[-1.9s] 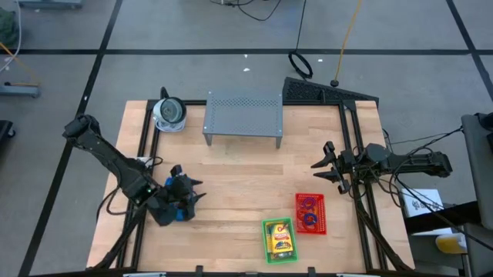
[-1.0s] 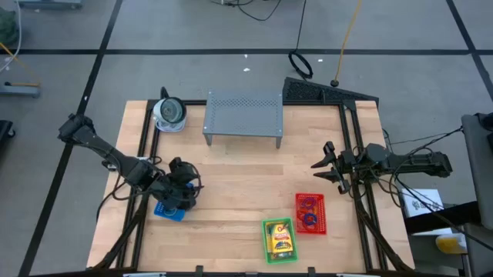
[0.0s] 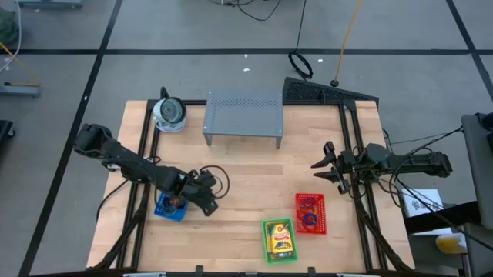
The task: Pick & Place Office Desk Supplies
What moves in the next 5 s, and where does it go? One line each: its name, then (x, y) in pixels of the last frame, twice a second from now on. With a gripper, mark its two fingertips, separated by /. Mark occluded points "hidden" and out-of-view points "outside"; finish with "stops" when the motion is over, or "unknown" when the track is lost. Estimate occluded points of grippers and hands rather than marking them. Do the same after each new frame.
blue plastic basket with wires: (173, 199) (173, 199) (173, 199) (173, 199) (173, 199) (173, 199) (173, 197) (172, 192) (172, 183) (180, 165) (193, 138)
robot's left gripper: (214, 192)/(218, 199) (200, 187)/(205, 193) (196, 190)/(202, 196) (192, 194)/(198, 200) (182, 207)/(189, 211) (181, 208)/(189, 212) (179, 207)/(185, 210) (183, 204)/(184, 204) (189, 196)/(189, 196) (187, 178)/(187, 178) (207, 148)/(207, 148)

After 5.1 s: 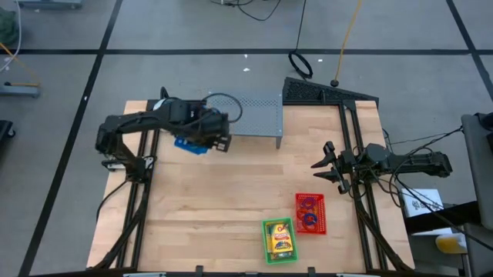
blue plastic basket with wires: (196, 132) (206, 115) (215, 103) (216, 106) stops
robot's left gripper: (210, 143)/(210, 143) (219, 125)/(219, 125) (228, 113)/(228, 113) (229, 114)/(229, 114) (228, 114)/(231, 114) (227, 114)/(233, 114) (226, 110)/(234, 110) (232, 101)/(240, 104) (264, 116)/(270, 123) (275, 141)/(276, 152) (273, 177)/(267, 186)

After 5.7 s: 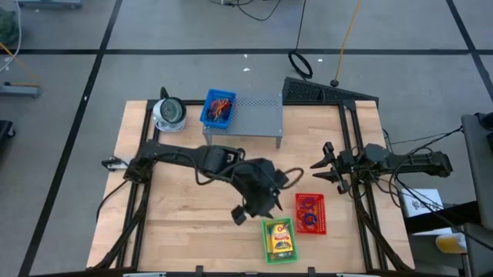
green plastic basket with crayon box: (279, 240) (279, 240) (279, 240) (279, 240) (279, 240) (279, 240) (278, 240) (278, 238) (278, 228) (270, 219) (262, 196)
robot's left gripper: (281, 208)/(273, 216) (281, 241)/(272, 247) (274, 235)/(265, 239) (271, 232)/(262, 236) (267, 232)/(259, 235) (267, 235)/(259, 239) (266, 235)/(259, 239) (263, 236)/(261, 237) (260, 230)/(260, 230) (254, 223)/(253, 223) (250, 212)/(250, 212)

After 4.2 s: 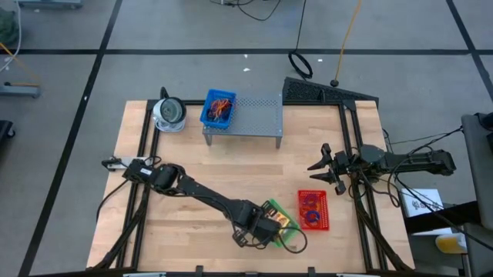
green plastic basket with crayon box: (277, 222) (266, 212) (260, 185) (256, 160) (255, 145) (253, 127) (247, 114) stops
robot's left gripper: (259, 226)/(259, 226) (251, 220)/(251, 220) (250, 199)/(250, 199) (254, 175)/(254, 175) (259, 151)/(259, 151) (267, 137)/(267, 137) (260, 122)/(260, 122) (262, 122)/(262, 122) (261, 122)/(261, 122) (258, 120)/(258, 120) (256, 118)/(260, 119)

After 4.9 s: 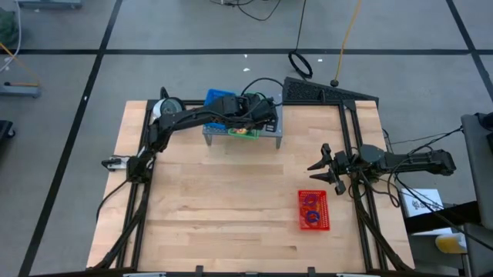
robot's left gripper: (256, 118)/(259, 119) (259, 117)/(263, 117) (281, 124)/(284, 126) (285, 144)/(287, 147) (270, 155)/(270, 159) (228, 159)/(227, 163) (200, 155)/(199, 159) (191, 157)/(190, 161) stops

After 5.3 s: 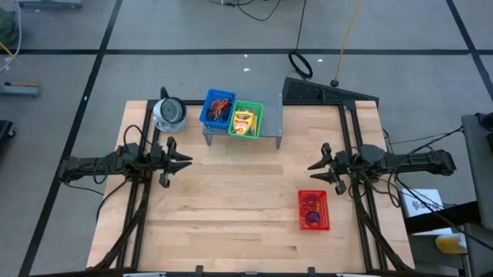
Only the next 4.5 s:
robot's right gripper: (310, 175)/(308, 169) (311, 171)/(308, 166) (306, 142)/(308, 137) (313, 139)/(317, 136) (314, 162)/(320, 160) (330, 186)/(336, 184) (320, 205)/(326, 202) (327, 210)/(333, 209) (332, 206)/(338, 205) (327, 211)/(334, 210)

